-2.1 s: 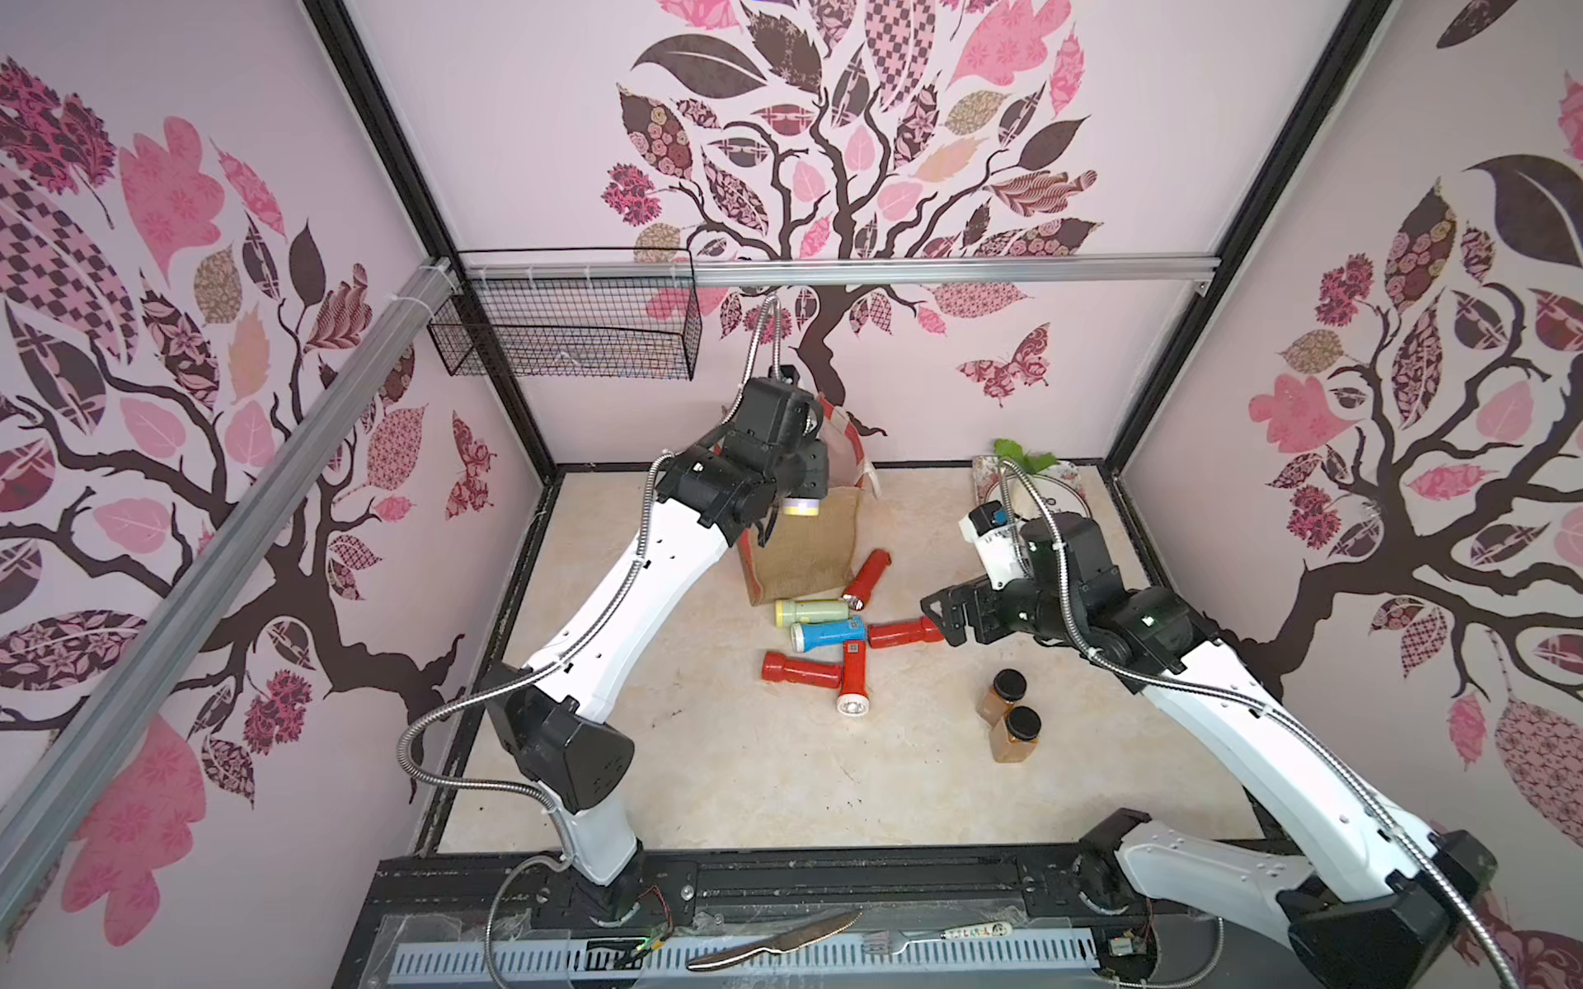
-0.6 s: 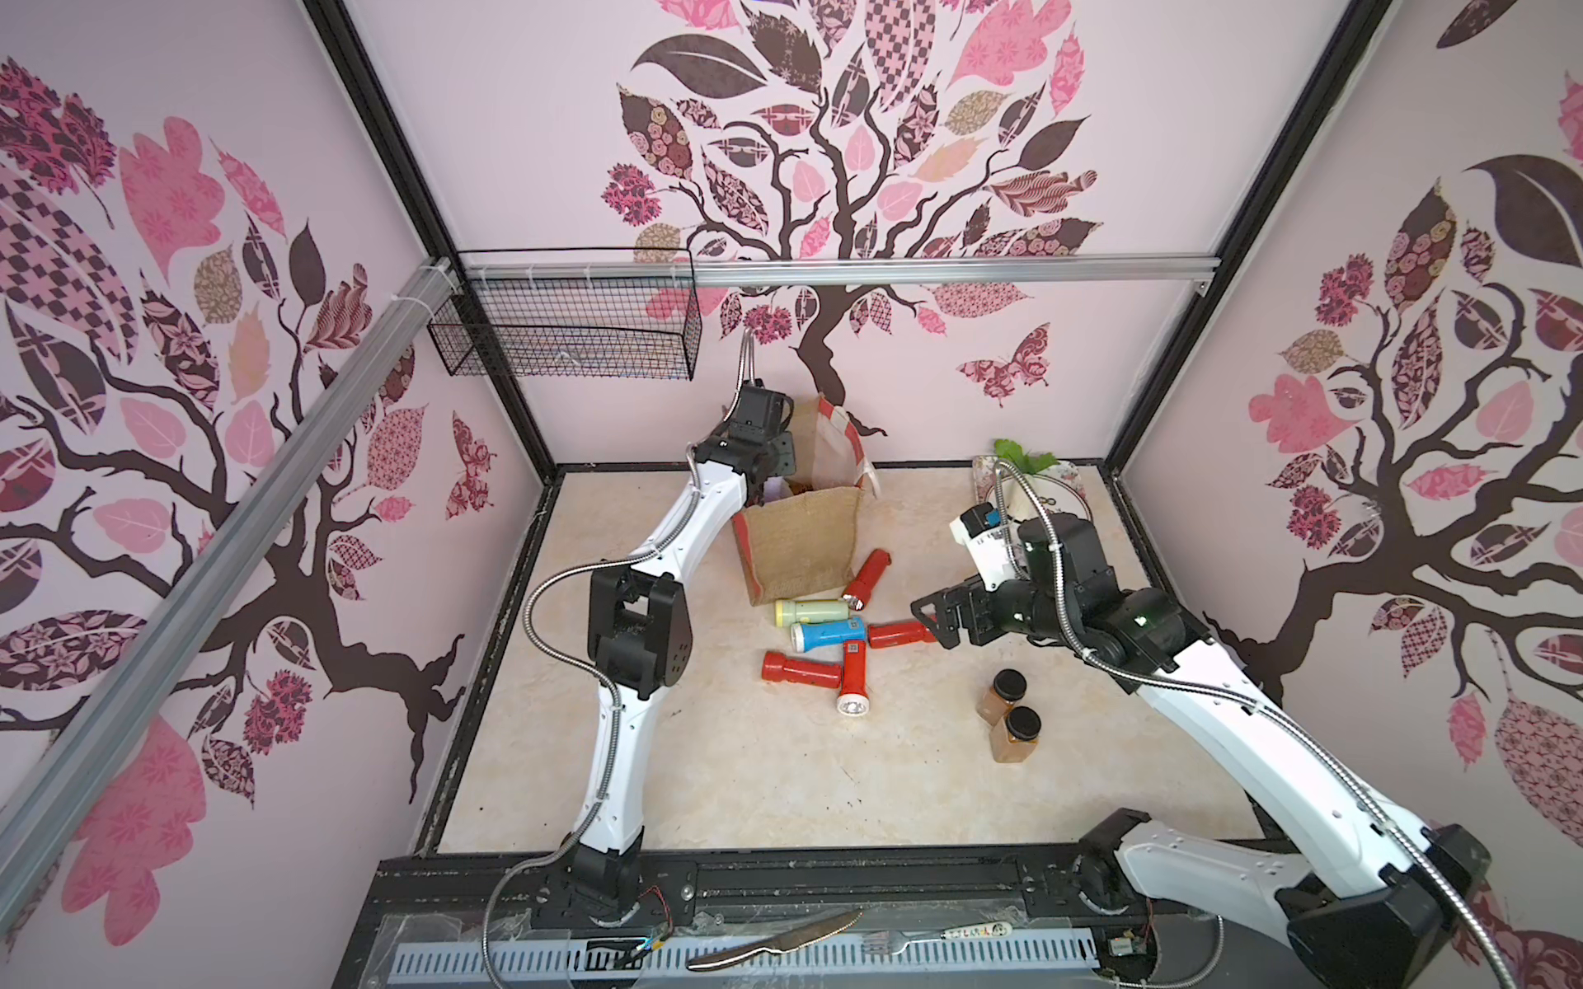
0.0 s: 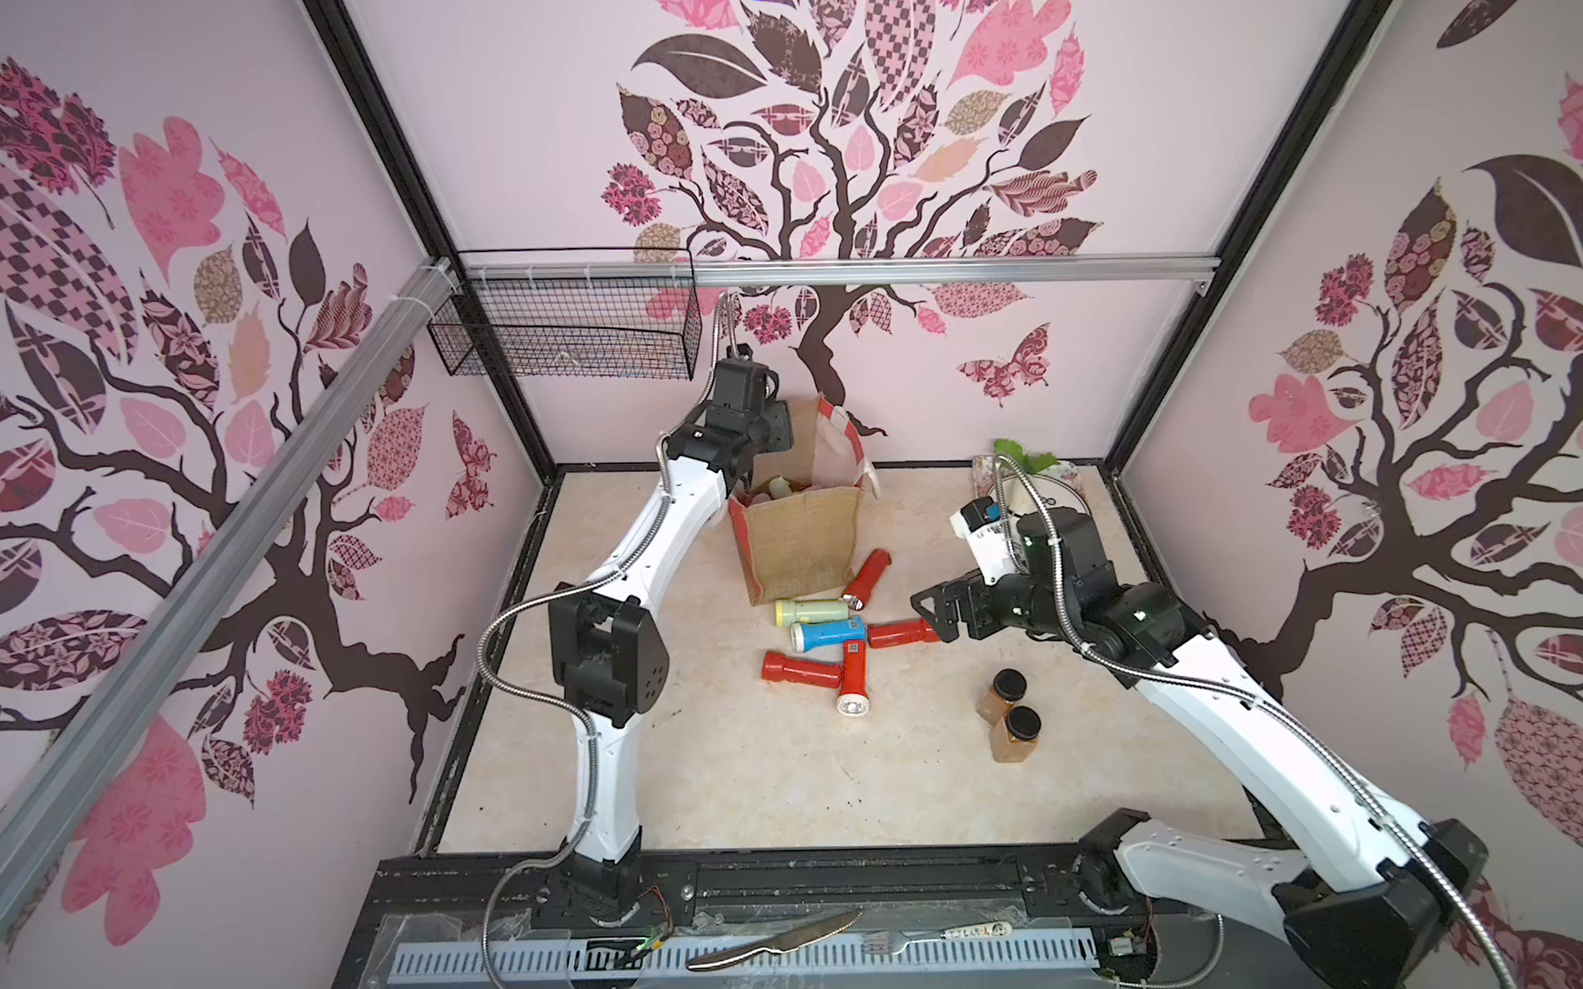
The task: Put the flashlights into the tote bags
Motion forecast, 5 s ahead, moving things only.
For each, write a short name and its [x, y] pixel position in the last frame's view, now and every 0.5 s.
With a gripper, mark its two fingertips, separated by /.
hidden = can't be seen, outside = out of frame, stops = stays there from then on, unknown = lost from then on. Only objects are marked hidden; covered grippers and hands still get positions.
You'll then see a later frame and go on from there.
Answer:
red flashlight: [866, 579] [866, 579] [866, 579] [866, 579] [866, 579] [866, 579] [866, 579] [884, 582] [902, 585] [914, 590] [921, 590]
robot's left gripper: [744, 420]/[782, 415] [761, 449]/[806, 449] [756, 539]/[801, 541] [745, 579]/[791, 583] [743, 591]/[788, 594] [745, 603]/[788, 603] stops
robot's right gripper: [913, 600]/[966, 579] [902, 599]/[957, 583] [885, 587]/[942, 588] [872, 551]/[923, 569] [873, 545]/[918, 568] [869, 548]/[908, 571] [860, 560]/[892, 578] [874, 568]/[897, 579] [892, 574]/[922, 579] [903, 580]/[926, 582] [907, 585]/[928, 586]

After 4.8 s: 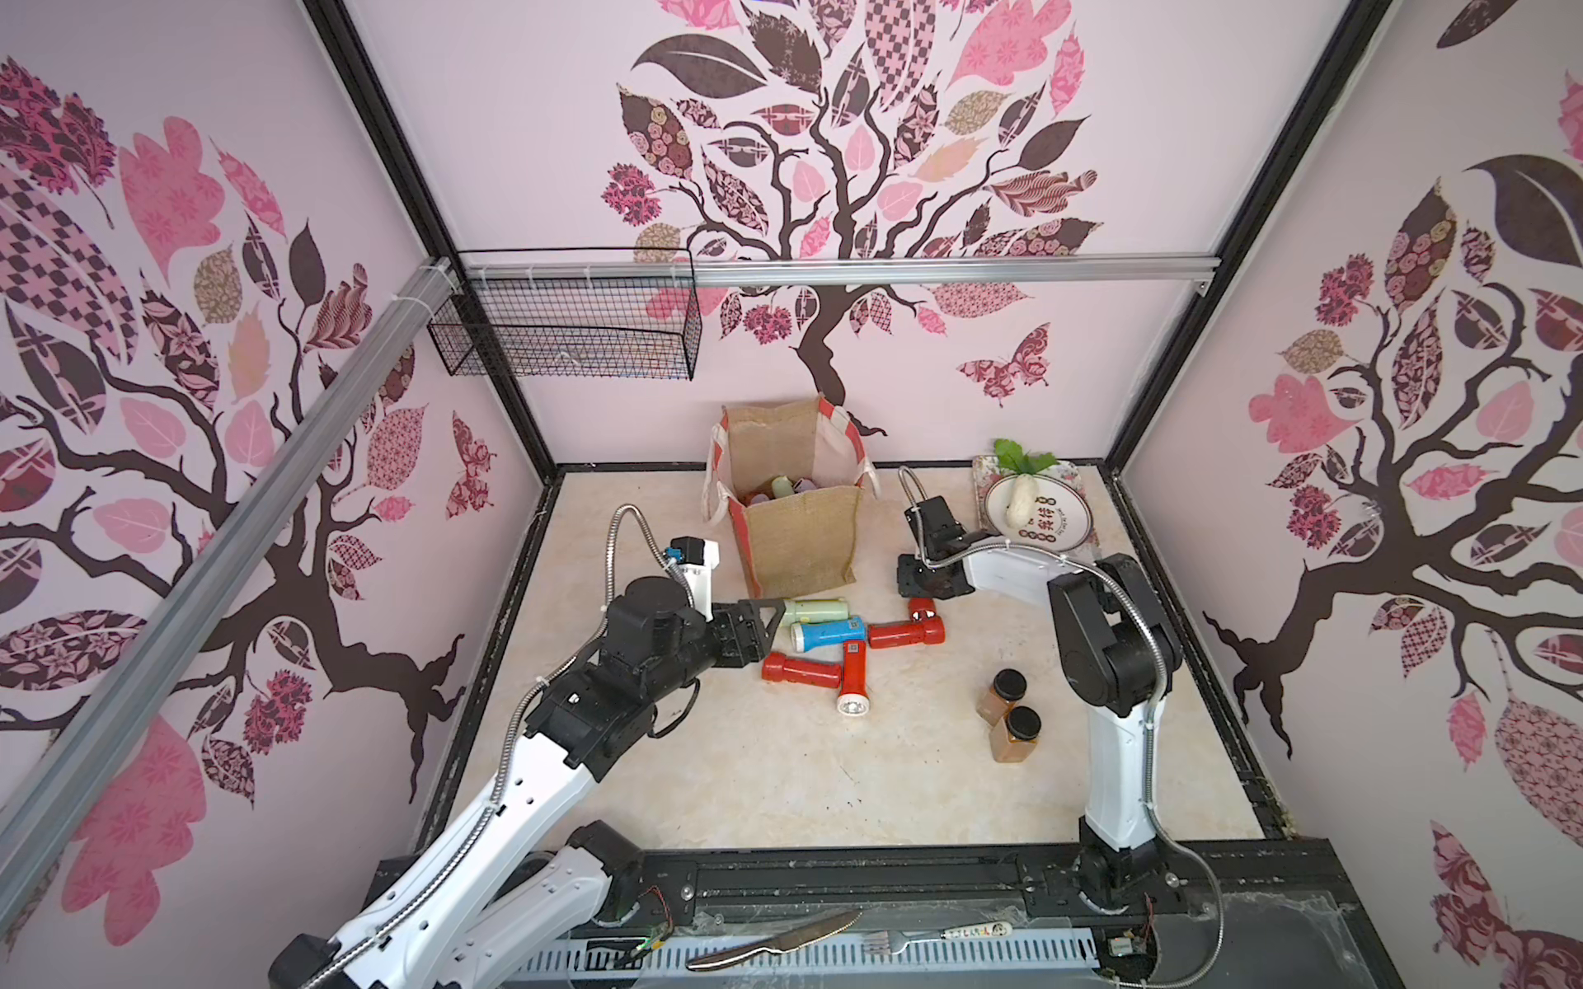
red flashlight: [920, 593] [924, 582] [927, 571] [898, 581] [885, 579] [873, 579] [870, 579] [864, 578] [844, 556] [810, 507] [782, 462]
robot's left gripper: [743, 610]/[785, 608] [759, 591]/[800, 587] [794, 560]/[832, 557] [828, 558]/[861, 556] [838, 546]/[866, 541] [848, 548]/[873, 544] [854, 552]/[877, 548] [855, 556]/[870, 553] [826, 541]/[842, 538] [781, 449]/[804, 447] [758, 425]/[781, 424]
robot's right gripper: [904, 583]/[926, 584] [905, 542]/[926, 541] [905, 565]/[920, 553] [877, 586]/[887, 571] [861, 581]/[871, 565] [850, 586]/[860, 570] [848, 586]/[858, 569] [842, 581]/[852, 565] [834, 588]/[865, 549] [848, 575]/[889, 541] [852, 583]/[895, 550]

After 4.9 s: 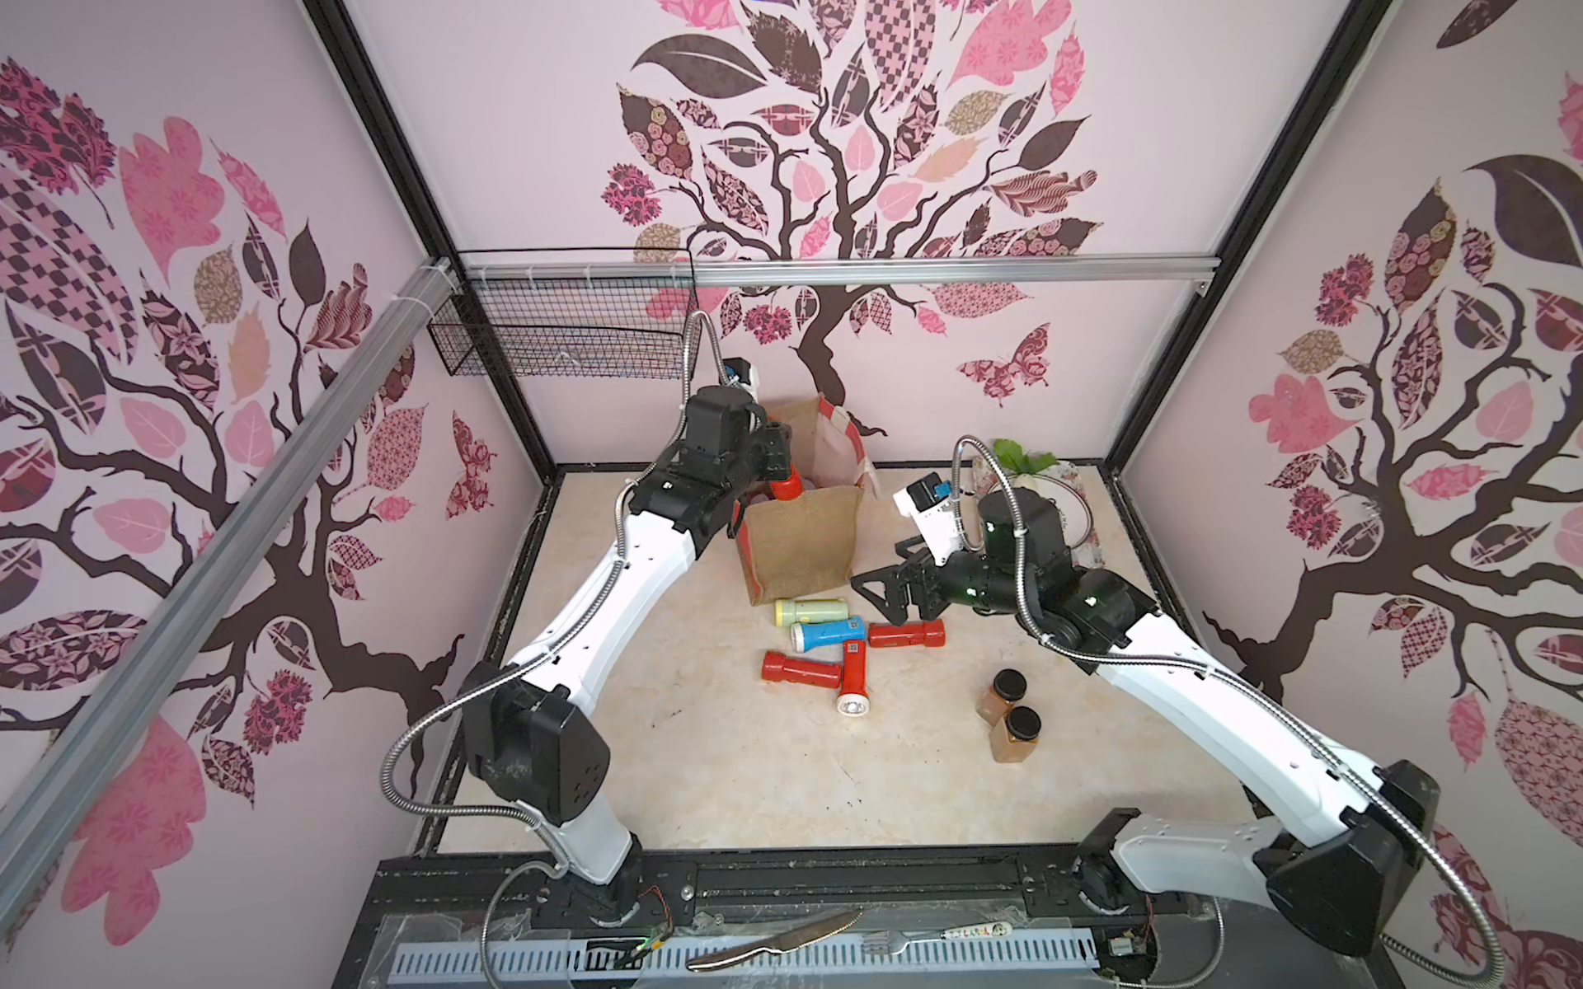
robot's left gripper: [763, 432]/[785, 430] [761, 397]/[782, 395] [752, 429]/[772, 428] [754, 442]/[773, 441] [741, 420]/[783, 418] [731, 384]/[780, 382] [733, 507]/[784, 502] [713, 613]/[763, 605] [725, 696]/[767, 686] [764, 711]/[801, 704] [787, 683]/[830, 673]
robot's right gripper: [851, 583]/[894, 550] [853, 582]/[897, 549] [854, 581]/[900, 548] [856, 580]/[902, 548] [857, 579]/[904, 547] [859, 577]/[908, 546] [862, 588]/[911, 558] [868, 608]/[917, 580] [876, 645]/[924, 620] [895, 639]/[945, 624] [894, 629]/[945, 616]

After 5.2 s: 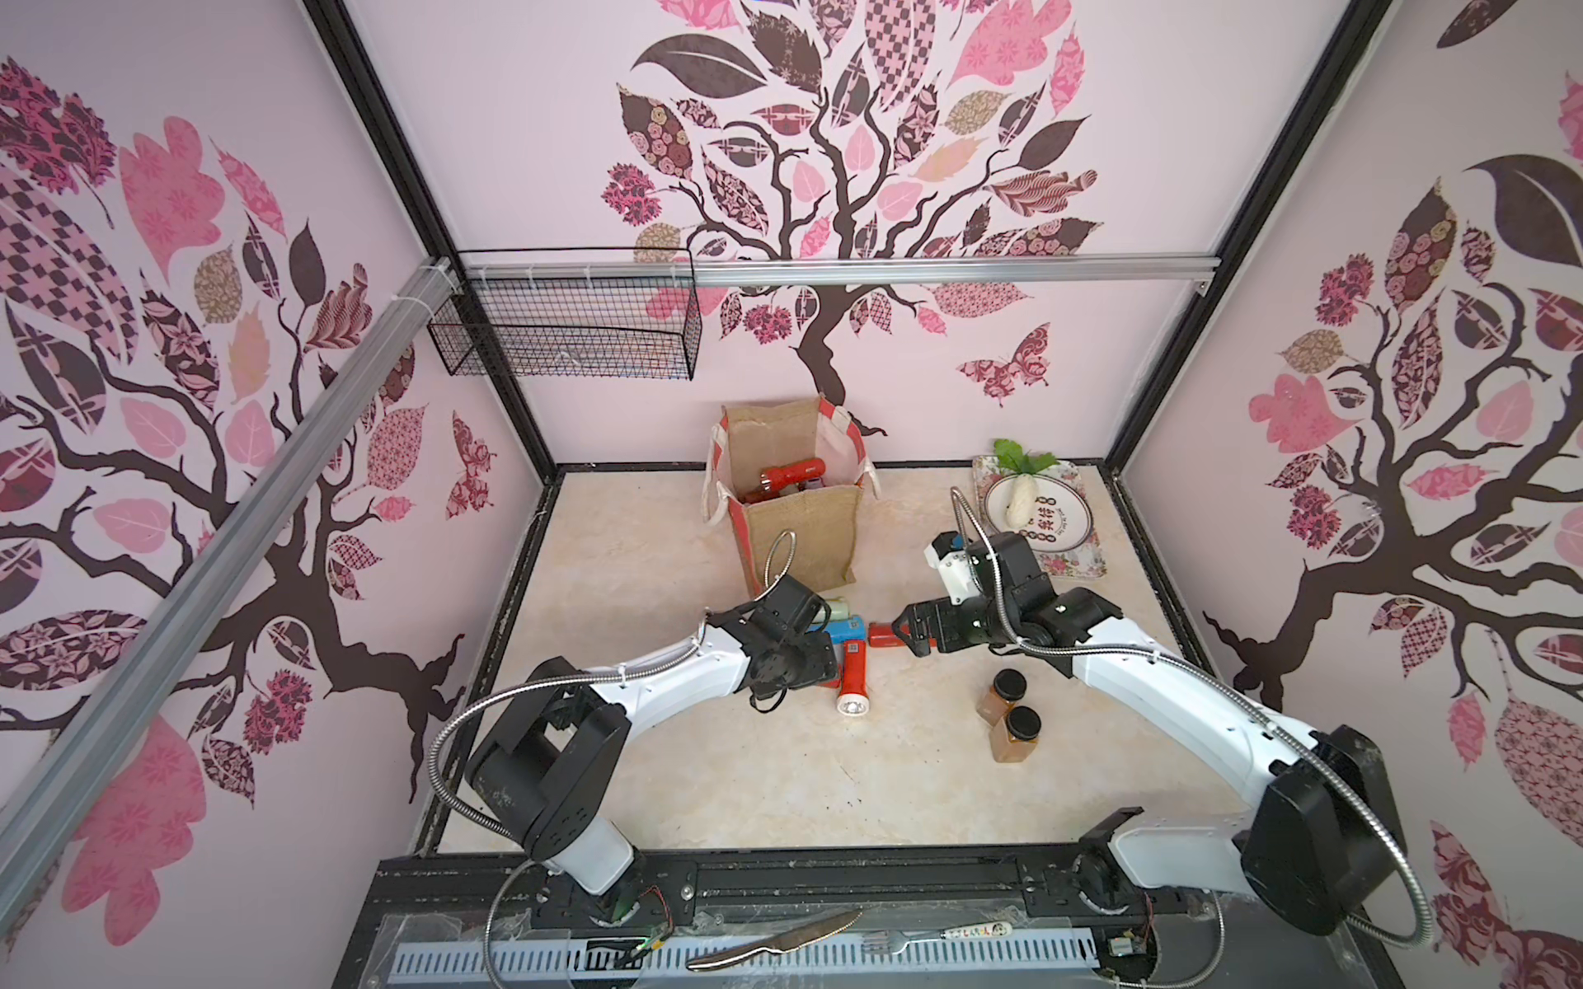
red flashlight: [801, 670] [801, 670] [804, 670] [787, 680] [772, 663] [758, 646] [744, 623] [752, 522] [777, 445] stops
robot's left gripper: [787, 681]/[834, 667] [783, 680]/[828, 661] [783, 678]/[826, 660] [768, 689]/[797, 679] [759, 699]/[784, 691] [754, 697]/[775, 690] [743, 646]/[766, 641] [755, 539]/[778, 536] [775, 461]/[798, 457] [770, 434]/[790, 429] [769, 456]/[788, 451]
robot's right gripper: [894, 628]/[945, 616] [894, 628]/[945, 615] [894, 627]/[945, 615] [897, 627]/[949, 613] [897, 627]/[949, 613] [896, 618]/[948, 602] [891, 595]/[943, 579] [869, 590]/[913, 566] [866, 587]/[901, 549] stops

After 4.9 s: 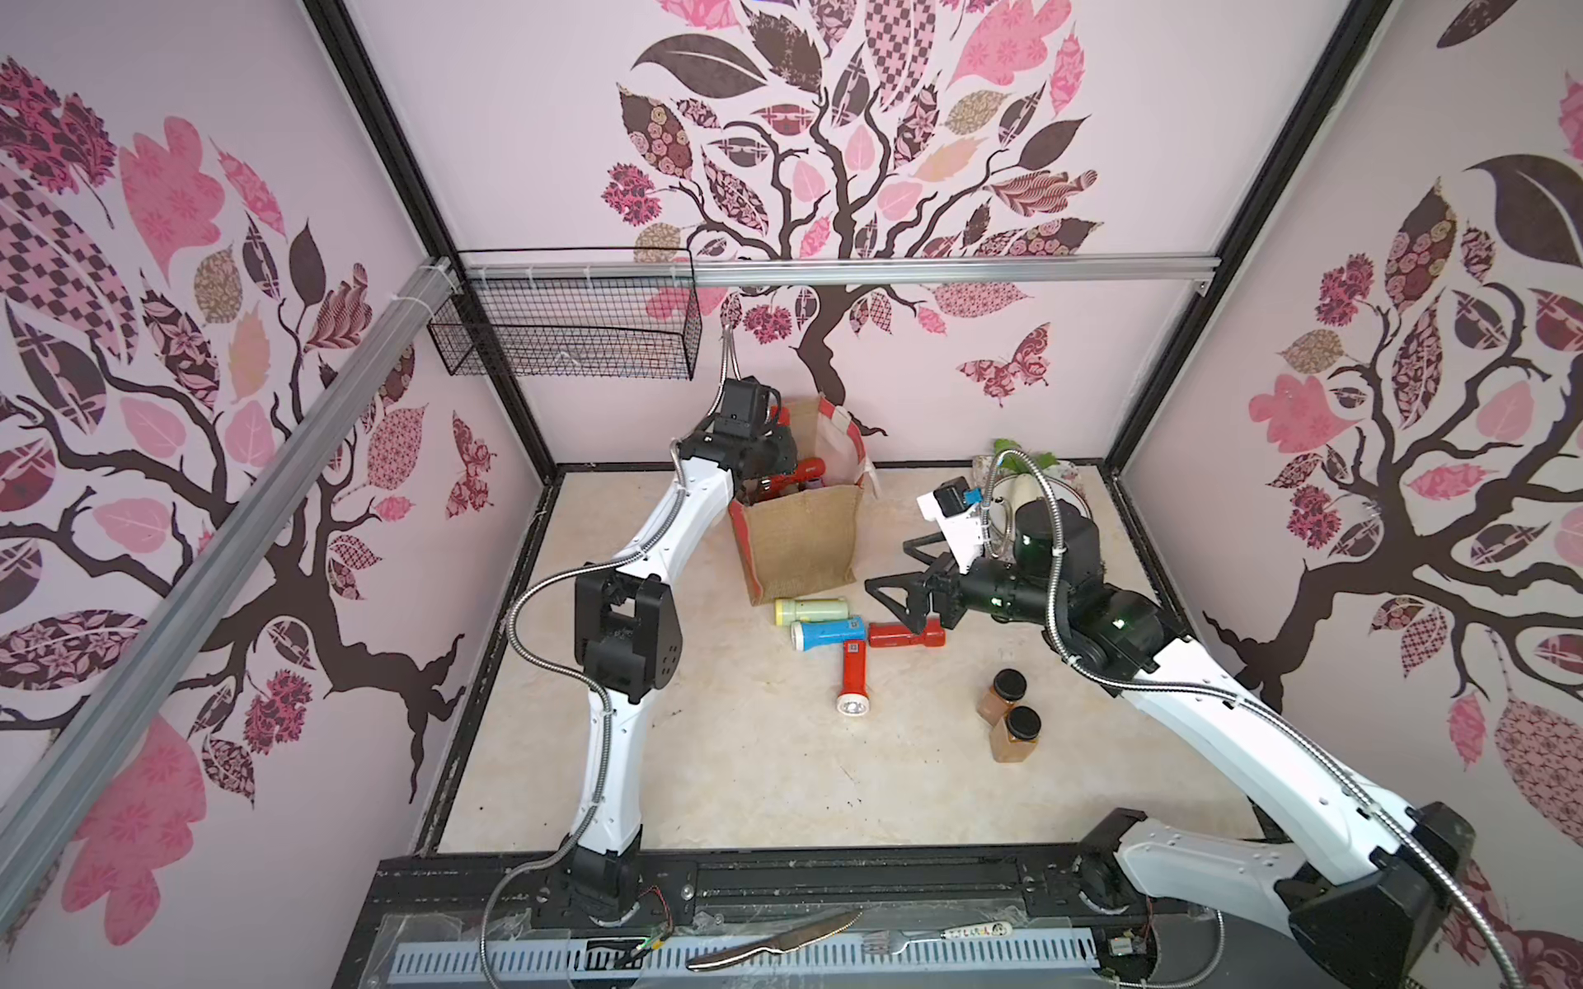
red flashlight: [777, 448] [764, 475] [762, 480] [754, 492] stops
robot's left gripper: [771, 452]/[790, 447] [761, 478]/[779, 473] [754, 482]/[780, 475] [746, 427]/[786, 415] [734, 441]/[777, 430] [719, 510]/[769, 500] [692, 590]/[749, 581] [685, 650]/[739, 638] [683, 670]/[735, 656] stops
robot's right gripper: [866, 585]/[904, 548] [870, 576]/[913, 543] [871, 573]/[917, 540] [874, 565]/[925, 538] [879, 575]/[936, 556] [882, 599]/[939, 586] [866, 640]/[923, 633] [858, 660]/[911, 659] [843, 674]/[891, 674] [838, 670]/[878, 670] [849, 671]/[879, 669]

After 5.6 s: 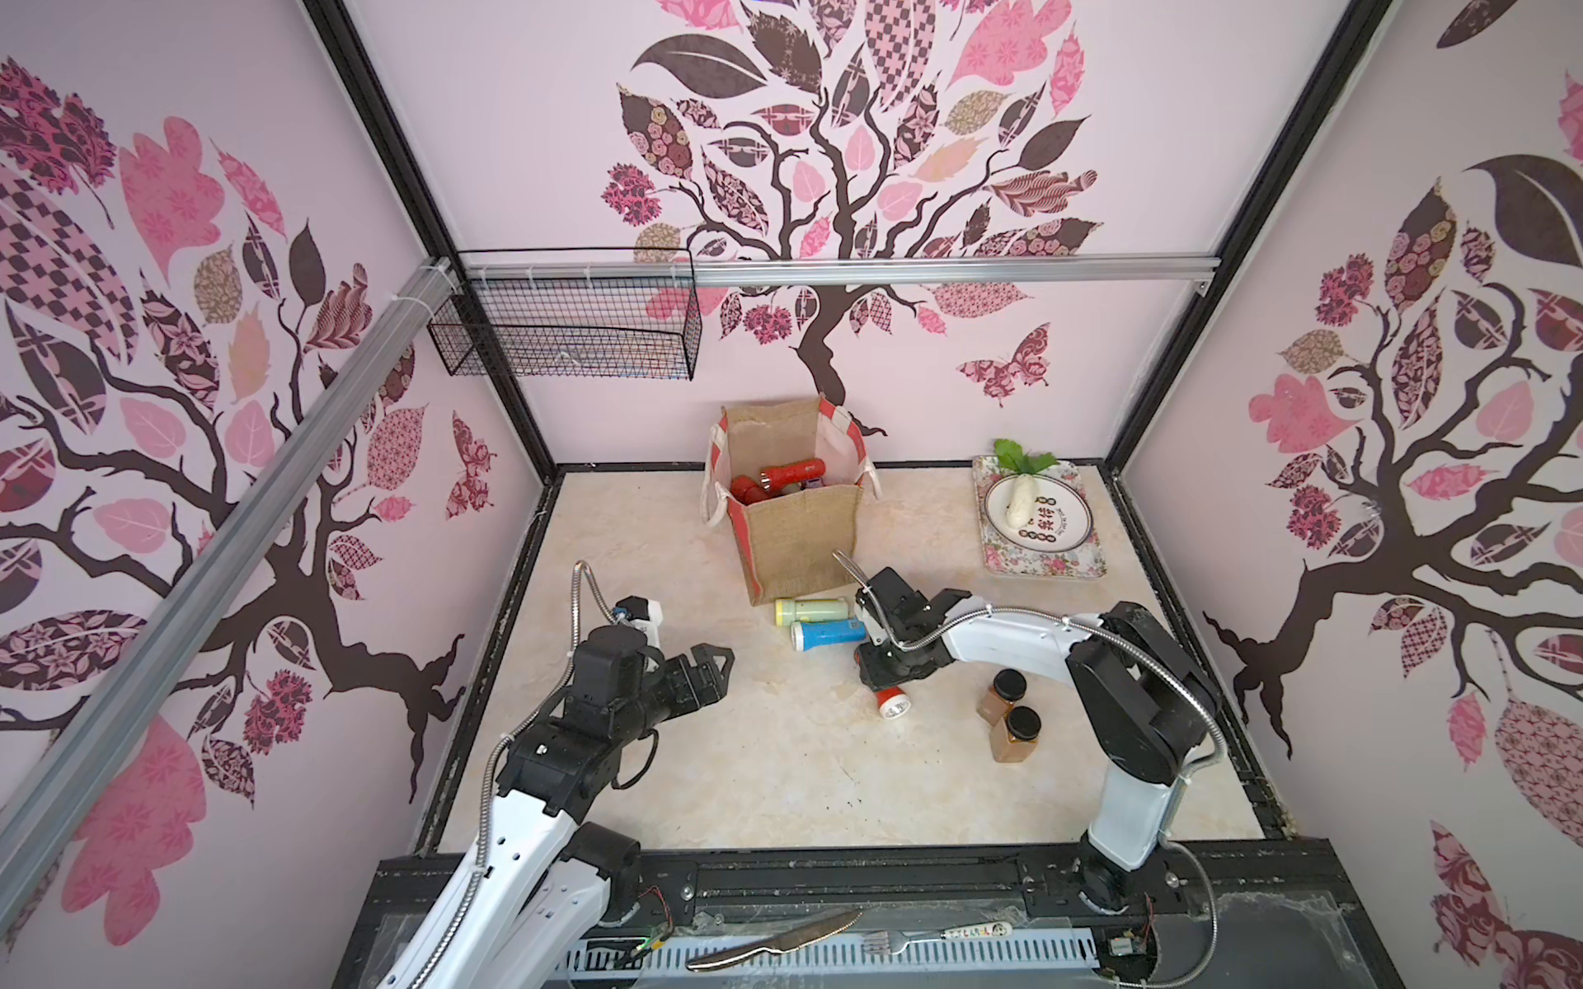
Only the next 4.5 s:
red flashlight with white head: [883, 682] [871, 615] [858, 548] [811, 457] [787, 445] [792, 452] [793, 458] [791, 467] stops
robot's right gripper: [866, 679]/[886, 673] [875, 643]/[894, 633] [851, 540]/[873, 532] [792, 449]/[815, 442] [769, 435]/[791, 430] [771, 440]/[792, 438] [778, 453]/[798, 452] [772, 451]/[804, 449] [762, 425]/[808, 421] [778, 414]/[837, 405]

